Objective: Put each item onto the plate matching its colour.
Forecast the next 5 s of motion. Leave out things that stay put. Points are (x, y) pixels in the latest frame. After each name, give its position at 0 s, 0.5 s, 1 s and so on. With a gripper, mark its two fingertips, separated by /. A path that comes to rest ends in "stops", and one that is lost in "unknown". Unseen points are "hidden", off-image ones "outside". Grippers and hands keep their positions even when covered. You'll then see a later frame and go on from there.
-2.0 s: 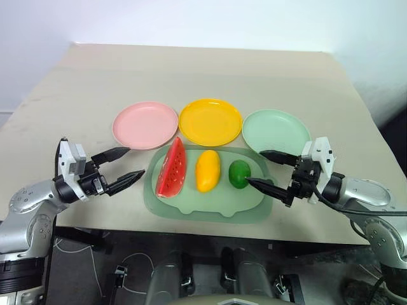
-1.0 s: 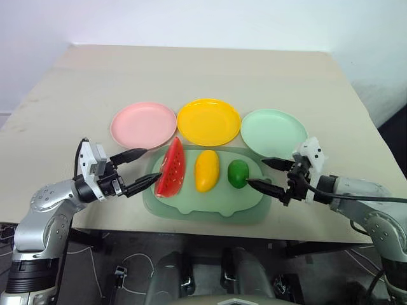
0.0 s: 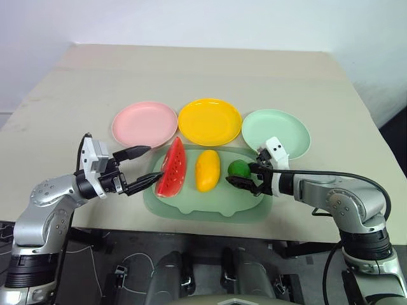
green lime: (239, 173) (251, 149) (269, 131) (270, 129) hidden (296, 135) (296, 135) (296, 135) hidden (293, 135) hidden
yellow mango: (207, 170) (207, 170) (207, 170) (207, 170) (207, 170) (206, 170) (202, 171) (202, 164) (215, 131) (207, 123) (204, 119)
right gripper: (241, 165)/(225, 178) (254, 142)/(240, 155) (270, 127)/(257, 133) (270, 124)/(254, 129) (245, 128)/(225, 133) (222, 150)/(203, 156) (211, 162)/(193, 169) (206, 157)/(191, 164) (218, 125)/(204, 131) (211, 117)/(195, 123) (216, 106)/(197, 114)

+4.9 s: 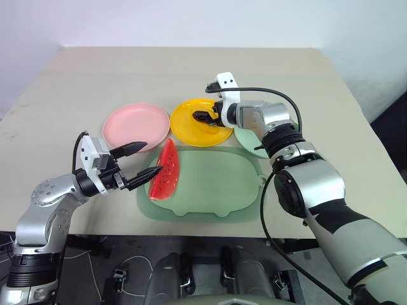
yellow mango: (204, 119) (204, 119) (206, 119) (210, 119) (212, 119) stops
red watermelon slice: (165, 172) (165, 172) (165, 172) (168, 171) (170, 170) (171, 170) (168, 171) (162, 158) (146, 128) (141, 119) (143, 114)
left gripper: (148, 144)/(163, 166) (146, 143)/(162, 166) (147, 144)/(163, 167) (148, 143)/(166, 163) (152, 150)/(172, 165) (157, 160)/(177, 168) (162, 166)/(177, 173) (158, 155)/(170, 160) (140, 128)/(152, 131) (135, 119)/(147, 122) (125, 109)/(147, 112)
right gripper: (212, 108)/(192, 114) (234, 96)/(216, 114) (237, 121)/(223, 146) (236, 130)/(222, 155) (236, 136)/(222, 162) (236, 143)/(223, 170) (238, 141)/(224, 166) (239, 136)/(224, 161) (238, 134)/(223, 158) (238, 132)/(223, 157) (242, 137)/(226, 161)

